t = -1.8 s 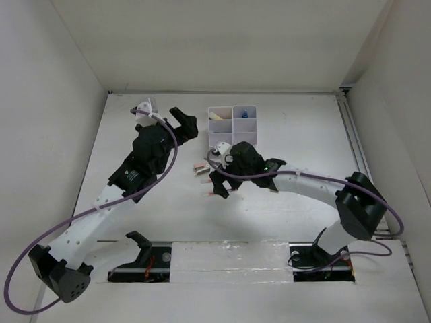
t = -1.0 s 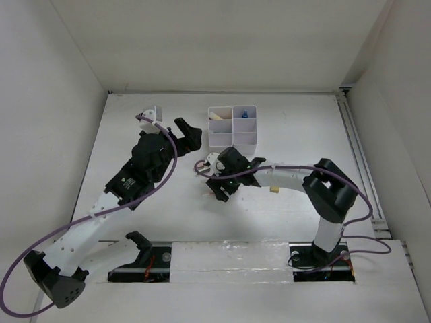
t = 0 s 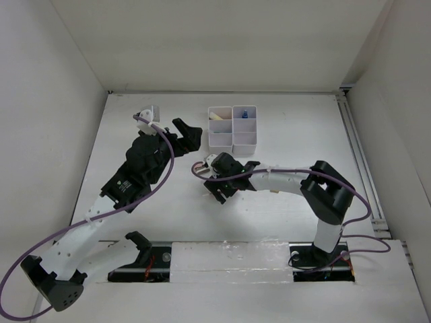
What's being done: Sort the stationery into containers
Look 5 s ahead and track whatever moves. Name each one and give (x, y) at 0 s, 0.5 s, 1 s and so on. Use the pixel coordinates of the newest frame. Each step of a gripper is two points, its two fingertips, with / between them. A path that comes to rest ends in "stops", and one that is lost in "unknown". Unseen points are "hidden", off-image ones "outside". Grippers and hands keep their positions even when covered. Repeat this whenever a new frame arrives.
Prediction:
red pen: (221, 192) (221, 189) (223, 190) (225, 182) (225, 159) (224, 157) (222, 152) (217, 133) hidden hidden hidden
robot's left gripper: (176, 134)/(200, 128) (173, 133)/(197, 129) (171, 133)/(195, 128) (174, 134)/(197, 129) (195, 142)/(215, 140) (214, 139)/(225, 139) (222, 135)/(224, 135) (210, 115)/(211, 115) (214, 105)/(216, 105) (214, 105)/(220, 103) (206, 109)/(228, 103)
robot's right gripper: (218, 199)/(230, 187) (226, 193)/(229, 190) (225, 194)/(226, 193) (233, 193)/(234, 192) (230, 170)/(232, 170) (226, 168)/(228, 167) (224, 172)/(242, 160) (250, 168)/(272, 161) (251, 174)/(272, 166) (248, 178)/(268, 169) (237, 181)/(257, 172)

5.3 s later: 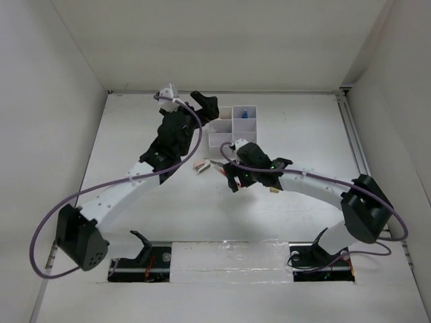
orange-red pen: (228, 177) (228, 177) (228, 178) (230, 177) (231, 174) (230, 163) (226, 161) hidden hidden hidden hidden
robot's left gripper: (193, 107)/(215, 98) (184, 131)/(207, 126) (183, 134)/(206, 129) (183, 134)/(206, 129) (197, 144)/(217, 142) (221, 147)/(232, 149) (230, 144)/(231, 144) (216, 109)/(218, 108) (213, 104)/(215, 103) (211, 112)/(218, 109) (198, 99)/(220, 88)
robot's right gripper: (230, 185)/(247, 176) (229, 187)/(240, 180) (231, 183)/(235, 181) (231, 190)/(232, 190) (236, 178)/(237, 177) (230, 171)/(230, 171) (227, 174)/(245, 165) (254, 171)/(274, 166) (256, 177)/(276, 171) (256, 177)/(276, 171) (242, 182)/(264, 175)

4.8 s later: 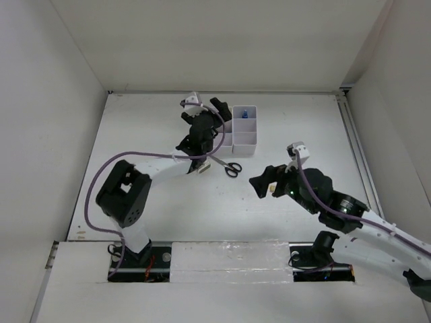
black-handled scissors: (227, 166) (227, 166) (227, 166) (227, 166) (227, 166) (227, 166) (227, 166) (226, 166) (224, 166) (220, 168) (217, 167)
robot's left gripper: (204, 111)/(224, 102) (185, 114)/(208, 102) (159, 154)/(180, 137) (156, 157)/(181, 145) (150, 162)/(176, 151) stops
robot's right gripper: (249, 179)/(270, 172) (240, 175)/(262, 169) (250, 160)/(273, 157) (257, 159)/(280, 157) (245, 165)/(263, 161) (239, 165)/(251, 162) (238, 163)/(248, 160) (236, 166)/(244, 163) (234, 169)/(237, 167) (231, 171)/(231, 171) (229, 174)/(230, 174)

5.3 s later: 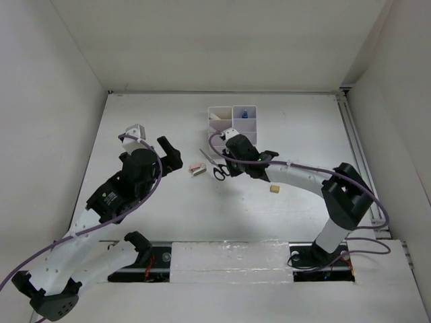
black-handled scissors: (215, 166) (213, 157) (214, 153) (212, 154) (209, 158) (209, 160) (217, 147) (230, 123) (238, 117) (244, 115) (243, 115)
robot's left gripper: (153, 161)/(178, 152) (178, 161)/(199, 153) (196, 151)/(210, 148) (194, 152)/(209, 150) (200, 152)/(213, 150) (211, 149)/(212, 149) (221, 134)/(221, 134) (236, 111)/(237, 112) (250, 109)/(251, 109) (255, 104)/(255, 105) (253, 108)/(253, 109)
robot's right gripper: (229, 168)/(229, 168) (225, 162)/(225, 162) (225, 162)/(225, 162) (226, 160)/(227, 160) (220, 166)/(221, 166) (210, 171)/(231, 160) (240, 163)/(263, 156) (245, 170)/(268, 163) (252, 168)/(275, 161) (254, 168)/(278, 160) (254, 167)/(278, 159)

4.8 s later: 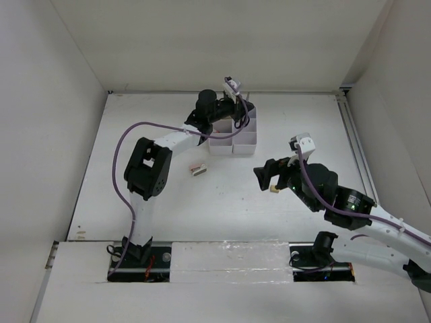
black-handled scissors: (243, 114) (243, 116) (244, 117) (244, 122) hidden (245, 129) stops
yellow eraser: (275, 189) (275, 189) (275, 189) (275, 189) (275, 189) (275, 189) hidden (275, 189) hidden (244, 172) (237, 179)
robot's left gripper: (253, 105)/(254, 105) (254, 106)/(254, 107) (254, 108)/(255, 109) (251, 106)/(258, 113) (241, 76)/(259, 88) (202, 112)/(224, 107) (208, 145)/(231, 141) (209, 145)/(232, 142) (206, 143)/(229, 140) (225, 161)/(243, 163) (233, 171)/(246, 172)
robot's right gripper: (255, 167)/(279, 159) (254, 167)/(278, 158) (254, 167)/(278, 158) (251, 167)/(275, 158) (248, 168)/(271, 166) (261, 172)/(283, 176) (270, 185)/(284, 188) (269, 188)/(283, 190) (271, 189)/(278, 189) (240, 175)/(246, 171) (235, 180)/(240, 175)

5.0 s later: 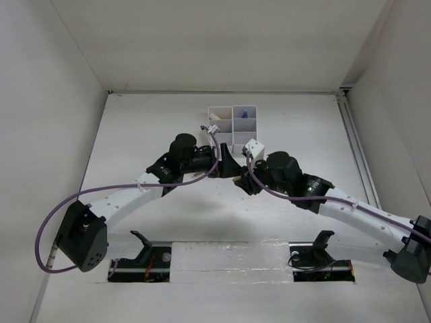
yellow eraser: (237, 179) (241, 174) (245, 174) (246, 174) (245, 172) (240, 161) hidden hidden hidden hidden (226, 143)
robot's left gripper: (232, 171)/(246, 172) (232, 169)/(246, 169) (238, 170)/(248, 170) (245, 171)/(248, 171) (247, 171)/(247, 171) (238, 142)/(239, 142) (228, 131)/(230, 131) (223, 134)/(225, 134) (222, 138)/(224, 137) (221, 140)/(225, 139) (222, 140)/(228, 138)
robot's right gripper: (235, 181)/(240, 175) (239, 176)/(244, 170) (241, 175)/(246, 169) (241, 176)/(246, 169) (238, 176)/(248, 165) (247, 165)/(269, 153) (267, 159)/(291, 159) stops

